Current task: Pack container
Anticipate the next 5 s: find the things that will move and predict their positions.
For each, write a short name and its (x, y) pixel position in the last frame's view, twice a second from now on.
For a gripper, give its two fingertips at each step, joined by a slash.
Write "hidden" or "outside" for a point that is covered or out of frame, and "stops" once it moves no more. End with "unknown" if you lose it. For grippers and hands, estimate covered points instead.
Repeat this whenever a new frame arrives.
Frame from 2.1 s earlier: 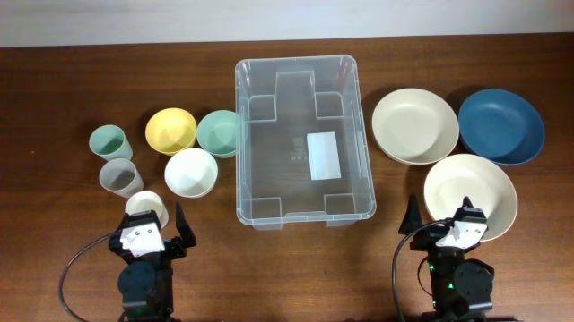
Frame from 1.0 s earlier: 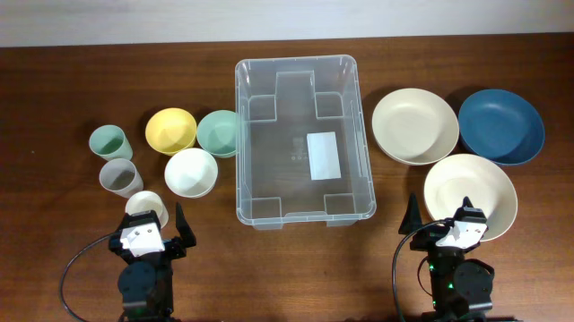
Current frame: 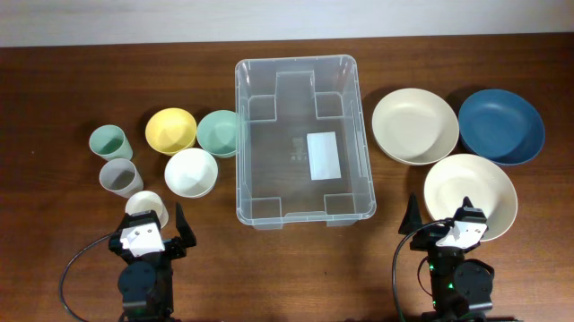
robot's right gripper: (413, 194)/(460, 198) (413, 194)/(460, 198) (413, 194)/(460, 198) (413, 194)/(460, 198) (413, 194)/(460, 198) (422, 192)/(469, 200) (491, 153)/(549, 179) outside outside (519, 124)/(557, 143) (527, 127)/(567, 149)

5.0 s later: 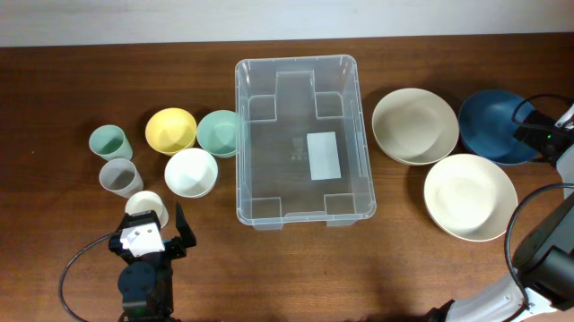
large blue bowl: (501, 127) (501, 127) (501, 127) (501, 127) (501, 127) (500, 128) (494, 110) (486, 60) (340, 72) (306, 104) (299, 132)
robot's right gripper: (527, 127)/(567, 149) (510, 144)/(547, 166) (507, 151)/(542, 174) (505, 139)/(537, 161) (514, 140)/(535, 155) (522, 151)/(529, 156) (543, 145)/(543, 145) (557, 61)/(557, 61) (368, 55)/(368, 55) (333, 74)/(343, 71) (335, 66)/(353, 61)

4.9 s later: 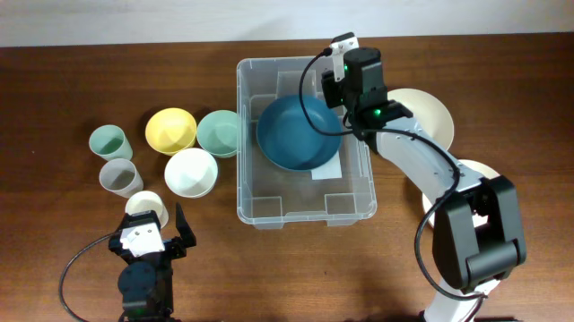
large beige bowl: (410, 126) (410, 126) (410, 126) (411, 125) (418, 114) (429, 83) (379, 101) (329, 118) (300, 129) stops
robot's right gripper: (328, 71)/(345, 65) (435, 50)/(462, 51) (451, 107)/(479, 114) (440, 127)/(453, 129) (444, 126)/(444, 126) (490, 57)/(490, 57) (370, 58)/(370, 58) (333, 93)/(333, 93) (333, 88)/(350, 80) (460, 87)/(488, 93) (499, 143)/(499, 143)

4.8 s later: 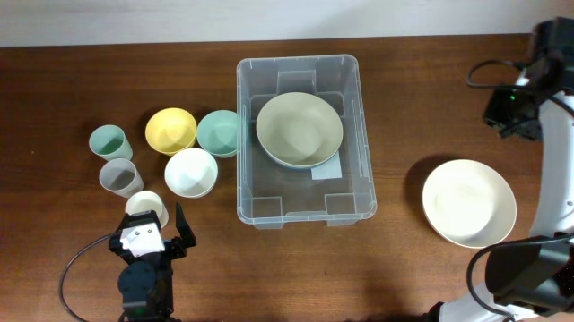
large cream bowl: (469, 203) (469, 203) (469, 203) (468, 201) (467, 190) (467, 179) (466, 172) (465, 164) (469, 119) (399, 48) (343, 86)
robot's right gripper: (496, 124)/(509, 129) (475, 175)/(475, 175) (459, 186)/(459, 186) (458, 171)/(458, 171) (477, 115)/(477, 115) (508, 135)/(511, 137) (507, 175)/(532, 193) (491, 187)/(498, 193) (498, 146)/(498, 146) (437, 33)/(437, 33) (328, 70)/(328, 70)

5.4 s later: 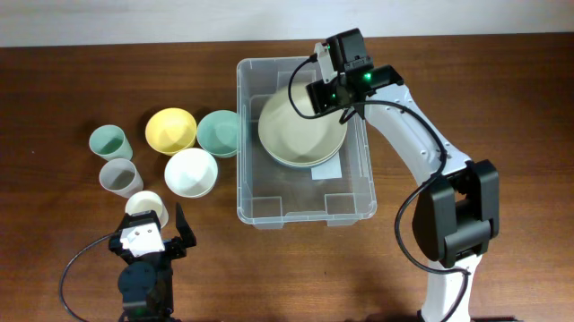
robot's left gripper: (128, 215)/(176, 204) (128, 215)/(176, 204) (128, 215)/(176, 204) (128, 215)/(176, 204) (128, 215)/(176, 204) (128, 215)/(176, 204) (112, 206)/(164, 193) (95, 200)/(154, 188) (95, 225)/(138, 194) (107, 234)/(134, 200) (115, 232)/(142, 200)
robot's right gripper: (311, 98)/(339, 86) (357, 55)/(398, 45) (491, 81)/(543, 94) (498, 82)/(550, 98) stops

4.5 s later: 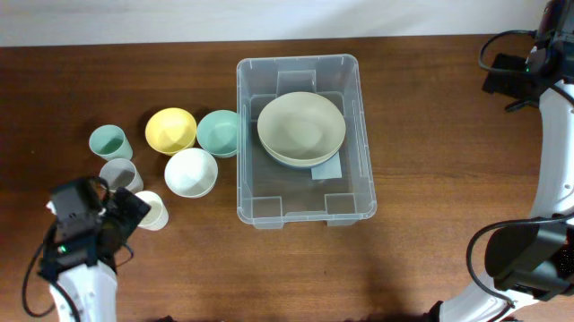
cream cup: (147, 210) (147, 210) (147, 209) (148, 207) (155, 205) (171, 132) (271, 119) (322, 162) (330, 173) (333, 175) (337, 177)
robot's left gripper: (107, 234)/(134, 200) (115, 232)/(142, 200) (123, 216)/(133, 204) (130, 217)/(132, 213) (144, 219)/(145, 219) (139, 136)/(139, 136) (267, 99)/(268, 99) (315, 157)/(315, 157) (326, 156)/(326, 156) (327, 160)/(327, 160) (331, 156)/(340, 170)

